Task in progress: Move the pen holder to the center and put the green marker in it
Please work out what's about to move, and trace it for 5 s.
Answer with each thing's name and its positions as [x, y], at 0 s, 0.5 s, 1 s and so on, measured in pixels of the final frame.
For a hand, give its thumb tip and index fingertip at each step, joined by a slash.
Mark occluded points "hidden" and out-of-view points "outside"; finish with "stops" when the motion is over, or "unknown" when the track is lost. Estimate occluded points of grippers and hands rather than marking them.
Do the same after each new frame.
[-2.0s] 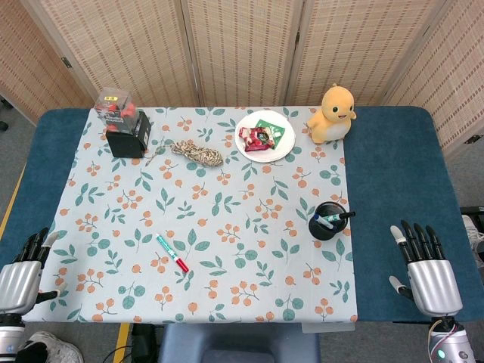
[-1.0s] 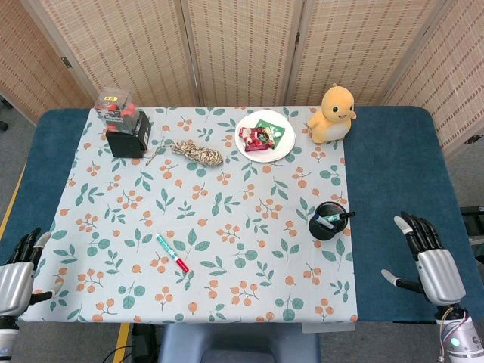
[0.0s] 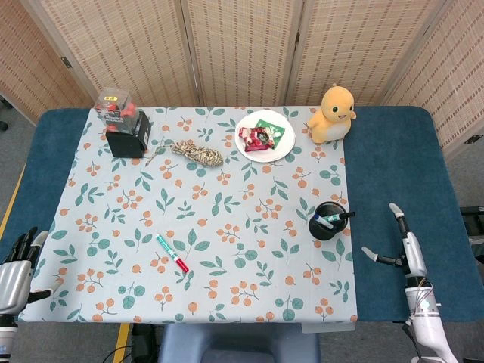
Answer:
black pen holder with pens: [327, 221] [327, 221] [321, 216] [313, 209] [309, 205] [307, 207] [282, 206] [247, 213] [223, 218] [218, 224] [218, 225]
left robot hand: [60, 281]/[47, 231] [59, 281]/[45, 231] [57, 280]/[42, 229] [54, 279]/[39, 228] [53, 277]/[37, 227] [53, 277]/[39, 227] [52, 277]/[38, 227] [48, 277]/[31, 226] [42, 277]/[21, 227] stops
right robot hand: [362, 247]/[390, 204] [346, 235]/[363, 199] [331, 228]/[345, 194] [319, 223]/[330, 194] [310, 221]/[322, 195] [307, 223]/[319, 196] [282, 223]/[294, 196] [249, 230]/[259, 201] [226, 234]/[234, 205] [222, 243]/[227, 200] [234, 245]/[238, 193]

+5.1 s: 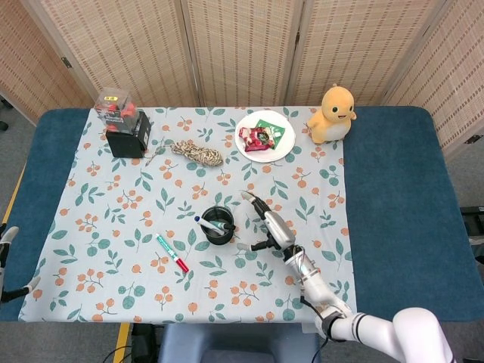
left robot hand: [39, 277]/[17, 227] [47, 278]/[30, 227] [62, 278]/[50, 228] [101, 276]/[104, 238] [126, 268]/[129, 247] [133, 263]/[134, 248] [134, 259]/[135, 245] [138, 263]/[138, 247] [151, 259]/[155, 249] [160, 258]/[163, 250] [172, 260]/[177, 255]
right robot hand: [237, 245]/[241, 192] [319, 249]/[320, 194] [391, 255]/[401, 202] [393, 259]/[399, 207] [388, 261]/[391, 209] [386, 262]/[389, 210] [384, 262]/[387, 210] [383, 262]/[385, 211] [380, 263]/[380, 213] stops

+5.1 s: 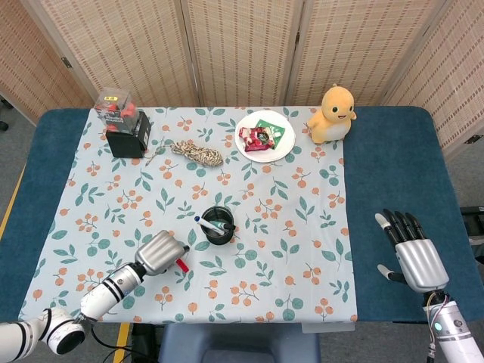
green marker with red cap: [172, 253] [172, 253] [172, 254] [172, 256] [162, 245] [149, 225] [174, 213] [198, 214] [220, 216] [218, 217] [225, 219]
left robot hand: [175, 260]/[179, 256] [175, 262]/[181, 256] [175, 263]/[181, 259] [175, 265]/[181, 260] [167, 254]/[170, 248] [156, 234]/[155, 225] [181, 219]/[178, 211] [206, 217]/[202, 208] [228, 216]/[225, 207] [225, 219]/[220, 201] [210, 230]/[203, 178]

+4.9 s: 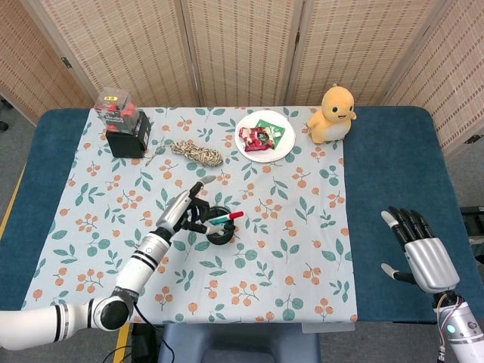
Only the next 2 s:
left robot hand: [222, 228]/[215, 178] [160, 238]/[156, 179] [74, 264]/[60, 209] [50, 277]/[34, 227] [54, 278]/[42, 228]
right robot hand: [382, 265]/[382, 213] [392, 261]/[397, 208] [398, 257]/[410, 206] [401, 256]/[417, 205] [403, 256]/[420, 204]

